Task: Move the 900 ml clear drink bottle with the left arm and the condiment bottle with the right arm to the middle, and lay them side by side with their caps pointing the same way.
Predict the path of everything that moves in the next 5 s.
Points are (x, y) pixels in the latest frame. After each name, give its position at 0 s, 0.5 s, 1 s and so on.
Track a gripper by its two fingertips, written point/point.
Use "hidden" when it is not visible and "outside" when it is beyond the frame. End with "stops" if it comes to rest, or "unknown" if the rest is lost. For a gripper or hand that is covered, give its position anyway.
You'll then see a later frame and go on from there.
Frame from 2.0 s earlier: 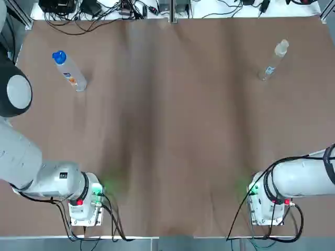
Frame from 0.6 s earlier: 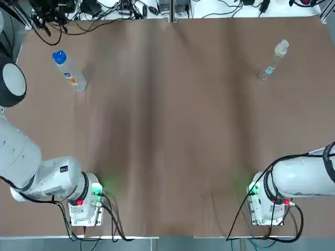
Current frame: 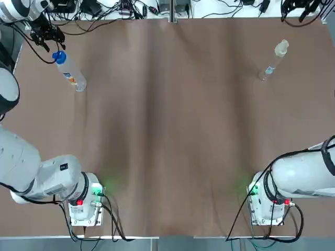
clear drink bottle with blue cap: (71, 72) (71, 72) (71, 72) (71, 72) (71, 72) (70, 72) (70, 72) (69, 73) (69, 72) (72, 68) (86, 60)
clear condiment bottle with white cap: (274, 61) (274, 61) (274, 61) (274, 61) (273, 61) (266, 59) (257, 57) (238, 53) (211, 52) (195, 52) (181, 54)
left gripper: (48, 51)/(64, 49) (51, 57)/(67, 55) (51, 58)/(68, 56) (50, 58)/(66, 57) (50, 59)/(66, 57) (51, 59)/(66, 57) (52, 59)/(66, 58) (51, 56)/(66, 58) (52, 56)/(67, 57) (55, 52)/(70, 53) (69, 44)/(84, 43)
right gripper: (283, 21)/(300, 21) (278, 34)/(295, 35) (279, 41)/(294, 42) (279, 45)/(291, 46) (280, 46)/(288, 46) (272, 44)/(280, 43) (262, 40)/(269, 40) (241, 35)/(249, 35) (212, 34)/(219, 36) (196, 33)/(200, 39) (181, 36)/(184, 43)

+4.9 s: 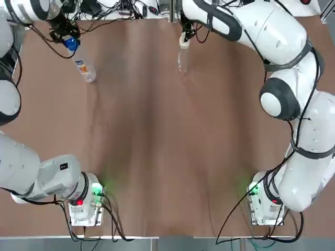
clear drink bottle with blue cap: (81, 61) (104, 55) (121, 55) (129, 59) (137, 63) (142, 67) (141, 67) (143, 70) (143, 71) (143, 69) (143, 68)
clear condiment bottle with white cap: (183, 53) (174, 60) (172, 66) (171, 67) (170, 67) (172, 68) stops
left gripper: (64, 44)/(79, 44) (89, 41)/(103, 37) (107, 43)/(119, 35) (117, 47)/(126, 39) (127, 51)/(134, 43) (132, 55)/(139, 46) (131, 56)/(137, 45) (130, 56)/(135, 42) (125, 49)/(132, 34) (117, 41)/(128, 29) (113, 37)/(127, 27)
right gripper: (183, 35)/(186, 41) (173, 42)/(175, 49) (171, 49)/(173, 55) (171, 50)/(172, 56) (170, 50)/(172, 56) (171, 51)/(173, 58) (172, 52)/(173, 58) (171, 51)/(173, 58) (171, 46)/(174, 58) (170, 36)/(177, 51) (168, 31)/(181, 45)

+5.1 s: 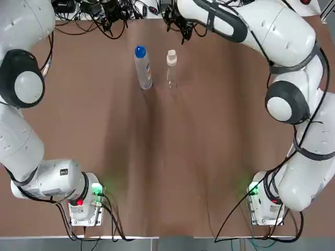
left gripper: (112, 36)/(127, 27) (114, 34)/(129, 31) (122, 33)/(138, 33) (127, 39)/(140, 45) (130, 43)/(141, 51) (131, 48)/(143, 56) (130, 48)/(141, 56) (127, 44)/(138, 53) (126, 45)/(137, 55) stops
right gripper: (167, 31)/(182, 44) (170, 42)/(188, 44) (169, 51)/(177, 52) (171, 53)/(175, 61) (172, 53)/(176, 64) (172, 52)/(177, 63) (172, 50)/(176, 60) (174, 46)/(177, 56) (173, 48)/(176, 58) (171, 50)/(175, 61) (170, 52)/(173, 61)

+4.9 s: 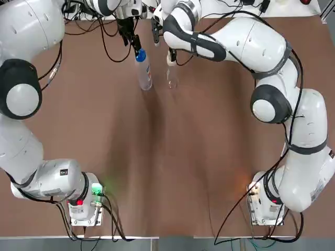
clear drink bottle with blue cap: (144, 70) (144, 70) (144, 70) (144, 70) (144, 70) (144, 70) (143, 69) (140, 63) (137, 60) (139, 62) (137, 64)
clear condiment bottle with white cap: (172, 69) (172, 70) (177, 63) (182, 61) (185, 60) (184, 63) (185, 68) stops
left gripper: (126, 46)/(137, 56) (126, 46)/(137, 56) (128, 44)/(139, 53) (131, 47)/(142, 56) (134, 51)/(145, 60) (135, 53)/(145, 62) (135, 53)/(145, 60) (132, 49)/(143, 52) (130, 47)/(142, 44) (131, 48)/(142, 42) (131, 51)/(139, 42)
right gripper: (170, 52)/(173, 62) (171, 53)/(173, 59) (176, 44)/(178, 51) (180, 46)/(184, 46) (183, 47)/(189, 43) (183, 49)/(189, 46) (183, 54)/(190, 52) (181, 55)/(190, 53) (179, 51)/(194, 48) (182, 42)/(199, 39) outside

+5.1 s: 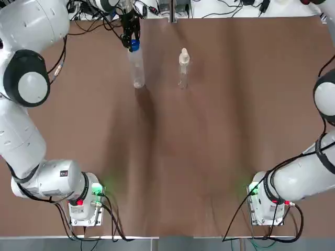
left gripper: (131, 51)/(138, 42) (132, 50)/(140, 40) (133, 48)/(141, 38) (133, 48)/(142, 39) (131, 47)/(141, 34) (122, 41)/(133, 28) (111, 36)/(126, 25) outside outside outside outside
right gripper: outside outside (286, 9)/(308, 10) (286, 10)/(308, 11) (284, 10)/(306, 11) (284, 10)/(306, 10) (283, 11)/(305, 11) (281, 12)/(303, 12) stops

